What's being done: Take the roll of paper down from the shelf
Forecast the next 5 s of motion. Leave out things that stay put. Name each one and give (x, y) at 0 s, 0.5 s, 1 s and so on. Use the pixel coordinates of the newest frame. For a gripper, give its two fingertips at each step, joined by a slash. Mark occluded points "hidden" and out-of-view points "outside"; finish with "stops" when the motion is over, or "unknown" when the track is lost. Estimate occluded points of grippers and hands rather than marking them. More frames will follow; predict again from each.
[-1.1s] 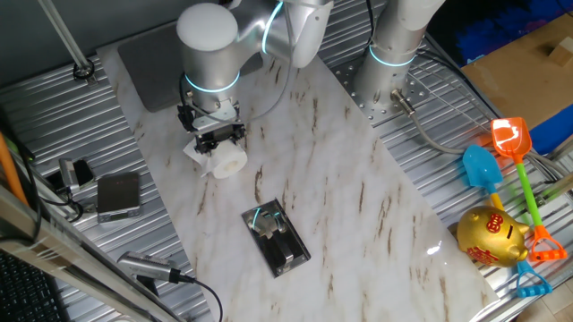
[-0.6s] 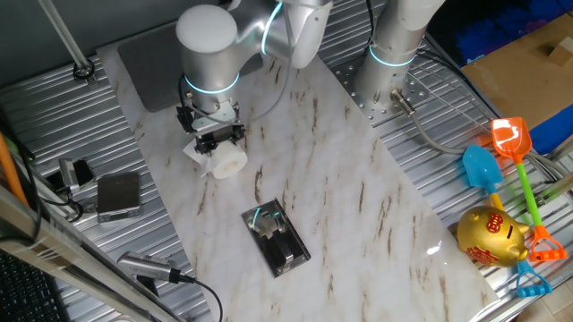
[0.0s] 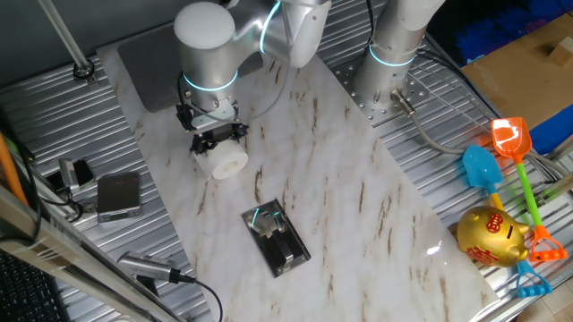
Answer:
gripper: (235, 142)/(207, 154) (238, 136)/(202, 150) (243, 135)/(206, 147) (249, 143)/(220, 151) (239, 148)/(231, 150) (235, 150)/(235, 150) (235, 149)/(235, 149) (235, 148)/(235, 148) (222, 133)/(222, 133) (200, 118)/(200, 118) (190, 111)/(190, 111)

